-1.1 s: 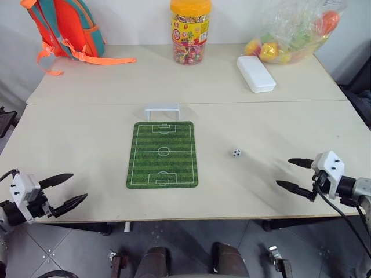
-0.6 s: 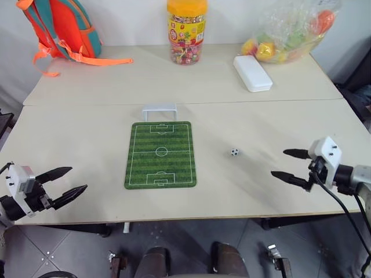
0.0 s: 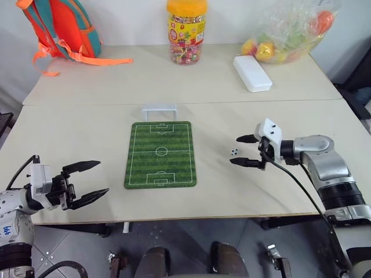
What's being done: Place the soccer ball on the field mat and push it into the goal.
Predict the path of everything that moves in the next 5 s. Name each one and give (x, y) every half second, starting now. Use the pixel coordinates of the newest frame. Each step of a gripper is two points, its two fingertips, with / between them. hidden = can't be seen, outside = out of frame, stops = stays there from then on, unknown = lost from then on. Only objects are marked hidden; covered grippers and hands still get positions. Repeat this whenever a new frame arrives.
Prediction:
small soccer ball: (234, 152) (229, 151) (207, 158) (180, 168) (152, 177) (152, 180) (148, 181) (147, 180) (142, 182) stops
left gripper: (101, 162)/(109, 189) (103, 162)/(111, 189) (104, 166)/(112, 194) (105, 171)/(114, 199) (107, 177)/(115, 205) (106, 175)/(114, 204) (105, 173)/(114, 201) (104, 169)/(115, 196) (104, 167)/(114, 195) (103, 166)/(114, 194) (103, 164)/(113, 191)
right gripper: (236, 140)/(230, 160) (227, 145)/(224, 156) (204, 154)/(203, 162) (177, 164)/(176, 172) (150, 173)/(149, 182) (149, 176)/(149, 185) (146, 176)/(146, 186) (144, 176)/(145, 186) (140, 177)/(141, 187) (142, 176)/(142, 188) (140, 172)/(142, 190)

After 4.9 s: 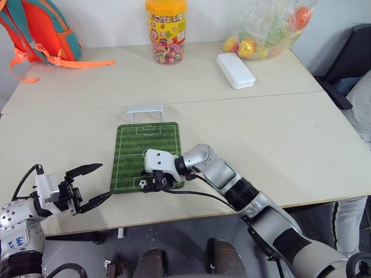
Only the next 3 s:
small soccer ball: (143, 184) (143, 181) hidden (142, 168) (137, 131) (142, 110) (144, 110)
left gripper: (103, 164)/(113, 192) (103, 164)/(114, 190) (100, 171)/(110, 198) (97, 171)/(108, 199) (99, 163)/(110, 189) (92, 153)/(107, 176) (57, 160)/(78, 175)
right gripper: (141, 173)/(142, 191) (136, 170)/(140, 189) (128, 196)/(128, 199) (138, 171)/(139, 175) (146, 137)/(146, 140) (165, 129)/(165, 132) (216, 146)/(216, 166)

